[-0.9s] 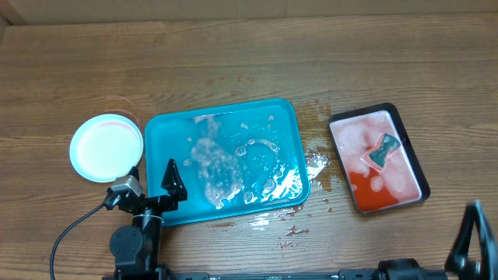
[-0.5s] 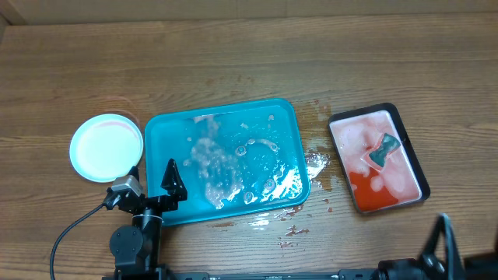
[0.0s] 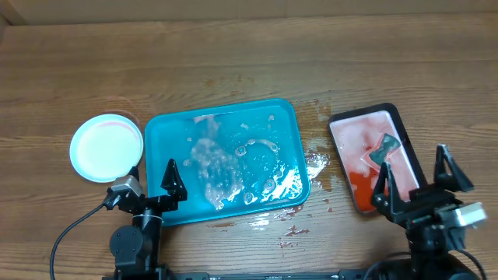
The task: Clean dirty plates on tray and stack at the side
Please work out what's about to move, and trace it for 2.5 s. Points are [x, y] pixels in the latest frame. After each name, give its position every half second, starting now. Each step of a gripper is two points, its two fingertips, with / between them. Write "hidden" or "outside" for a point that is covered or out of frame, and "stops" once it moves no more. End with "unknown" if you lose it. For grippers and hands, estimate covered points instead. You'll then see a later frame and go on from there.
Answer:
robot's right gripper: [386, 161]/[439, 145] [369, 160]/[417, 145] [349, 163]/[388, 154] stops

